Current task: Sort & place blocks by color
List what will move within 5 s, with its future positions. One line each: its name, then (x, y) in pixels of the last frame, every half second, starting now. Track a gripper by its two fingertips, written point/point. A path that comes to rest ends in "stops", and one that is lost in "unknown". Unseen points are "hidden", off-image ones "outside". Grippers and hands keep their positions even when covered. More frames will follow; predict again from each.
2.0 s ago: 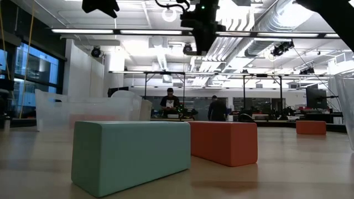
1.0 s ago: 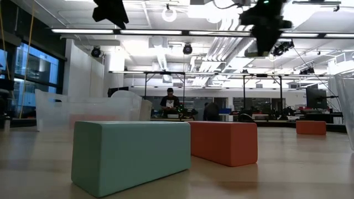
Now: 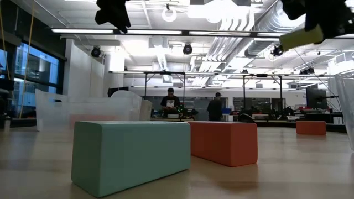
yellow block: (301, 38) (350, 20) hidden hidden hidden hidden hidden hidden hidden hidden hidden
robot's left gripper: (127, 31)/(129, 28) (127, 31)/(129, 28) (127, 31)/(129, 28) (127, 31)/(129, 28) (127, 32)/(129, 28) (127, 32)/(129, 28) (126, 32)/(129, 29) (124, 34)/(128, 30) (122, 34)/(127, 26) (109, 36)/(112, 27) (114, 18)/(120, 3)
robot's right gripper: (309, 33)/(314, 41) outside outside outside outside outside outside outside (313, 51)/(332, 62) (275, 59)/(291, 68) (260, 60)/(271, 69)

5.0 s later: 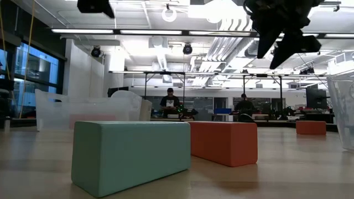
robot's left gripper: (114, 18)/(120, 3) outside (139, 27)/(156, 3) (147, 60)/(171, 35) (123, 103)/(150, 83) (125, 112)/(157, 85) (158, 95)/(195, 59) (228, 26)/outside (204, 66)/(246, 29) (160, 105)/(197, 87) (140, 141)/(182, 127)

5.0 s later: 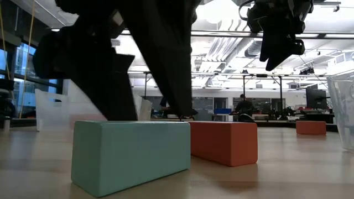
green block: (131, 155) (123, 152) (123, 117) (151, 70) (150, 65) (143, 70) hidden hidden hidden hidden hidden
robot's left gripper: (140, 141)/(182, 127) (128, 166)/(163, 163) (138, 145)/(149, 142) (159, 75)/(164, 72) (157, 63)/(160, 63) (141, 74)/(143, 74) (133, 81)/(135, 82) (127, 98)/(128, 98) (131, 107)/(132, 107) (135, 107)/(137, 107) (134, 113)/(136, 114)
robot's right gripper: (261, 62)/(267, 71) (262, 62)/(267, 71) (262, 62)/(267, 71) (260, 61)/(265, 70) (252, 61)/(260, 69) (248, 61)/(258, 69) (244, 61)/(256, 69) stops

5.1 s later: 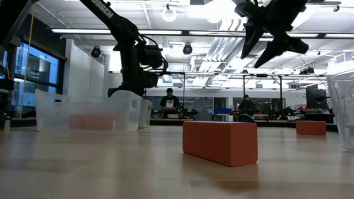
robot's left gripper: (134, 113)/(136, 114) (133, 113)/(136, 114) (136, 106)/(138, 106) (143, 78)/(147, 76) (159, 61)/(163, 58) (162, 60)/(165, 57) stops
robot's right gripper: (242, 60)/(254, 68) (240, 59)/(252, 67) (244, 62)/(256, 69) (288, 81)/(296, 83) (296, 83)/(292, 85) (301, 87)/(295, 89) (315, 101)/(307, 102) (309, 108)/(302, 109) (314, 124)/(306, 122) (320, 133)/(312, 131) (320, 134)/(313, 131)

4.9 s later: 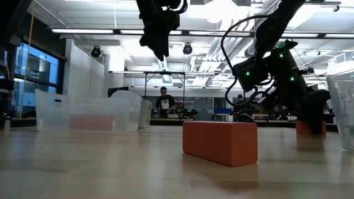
red block: (311, 128) (313, 128) (269, 97) (226, 67) (215, 38) (204, 14) (198, 10) (196, 11) (191, 16) (175, 26) (134, 55)
robot's left gripper: (162, 60)/(166, 57) (162, 60)/(166, 57) (157, 61)/(161, 58) (155, 50)/(158, 46) (179, 27)/(179, 19) (187, 18)/(187, 9) (194, 10)/outside (194, 8)/(194, 3) (194, 3)/(194, 3) (177, 23)/(177, 22) (133, 54)/(133, 54)
robot's right gripper: (320, 134)/(313, 131) (319, 133)/(318, 132) (288, 121)/(288, 121) (228, 73)/(228, 74) (206, 35)/(206, 36) (203, 18)/(203, 20) (195, 13)/(195, 15) (193, 12)/(194, 14) (193, 10)/(194, 14) (192, 11)/(195, 22) (193, 11)/(196, 24)

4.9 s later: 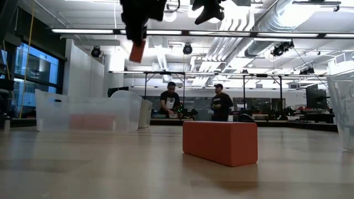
red block: (138, 50) (118, 78) (103, 98) (100, 106) (100, 111) (101, 116) (104, 122) stops
robot's left gripper: (139, 47)/(139, 47) (120, 73)/(120, 73) (108, 95)/(108, 95) (100, 105)/(100, 105) (96, 111)/(95, 110) (95, 111)/(93, 109) (82, 108)/(79, 105) (78, 86)/(76, 81) (67, 56)/(68, 49) (34, 37)/(35, 27) (2, 30)/(4, 17)
robot's right gripper: (193, 11)/(196, 23) (193, 12)/(196, 24) (193, 12)/(196, 24) (191, 11)/(194, 23) (191, 11)/(194, 23) (193, 12)/(197, 25) (196, 11)/(202, 25) (200, 11)/(207, 25) (201, 13)/(208, 26) stops

